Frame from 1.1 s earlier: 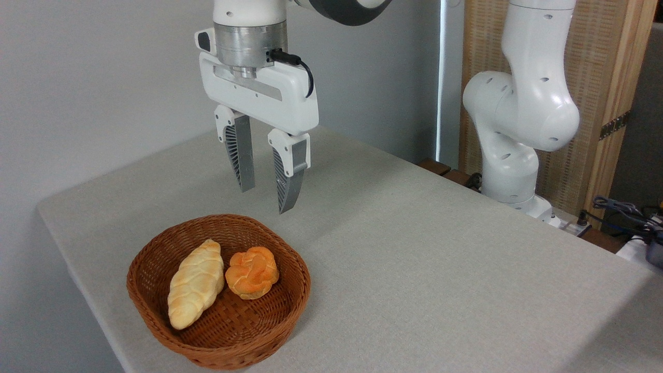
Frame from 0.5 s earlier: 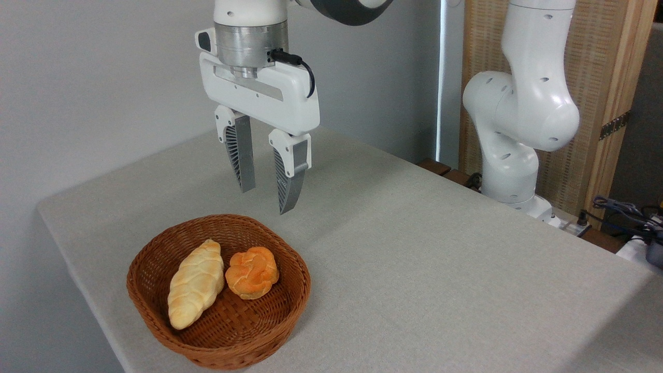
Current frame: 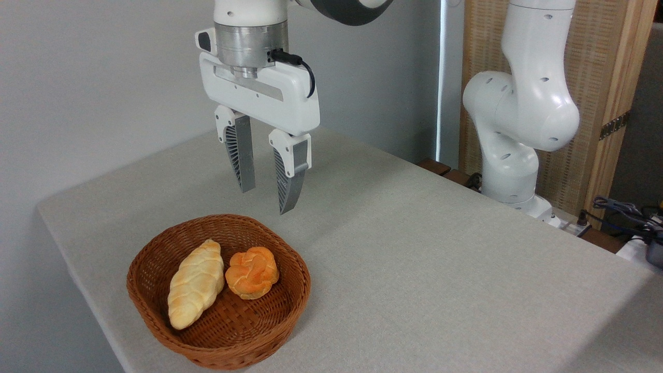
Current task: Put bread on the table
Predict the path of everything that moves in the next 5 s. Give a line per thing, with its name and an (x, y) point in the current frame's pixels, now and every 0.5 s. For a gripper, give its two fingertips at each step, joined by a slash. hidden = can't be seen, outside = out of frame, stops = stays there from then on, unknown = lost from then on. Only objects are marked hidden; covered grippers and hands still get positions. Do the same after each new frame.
round orange bread roll: (252, 273) (252, 273) (252, 273) (250, 273) (249, 270) (249, 273) (242, 254) (243, 237) (272, 229) (300, 222) (322, 221)
robot gripper: (249, 191)/(286, 212) (249, 192)/(286, 214) (245, 236)/(281, 260) (243, 260)/(275, 283) (243, 263)/(275, 289) (245, 265)/(270, 287) (235, 246)/(257, 261) (233, 229)/(251, 239) (262, 224)/(278, 232) (292, 219)/(306, 225) (296, 211)/(311, 220)

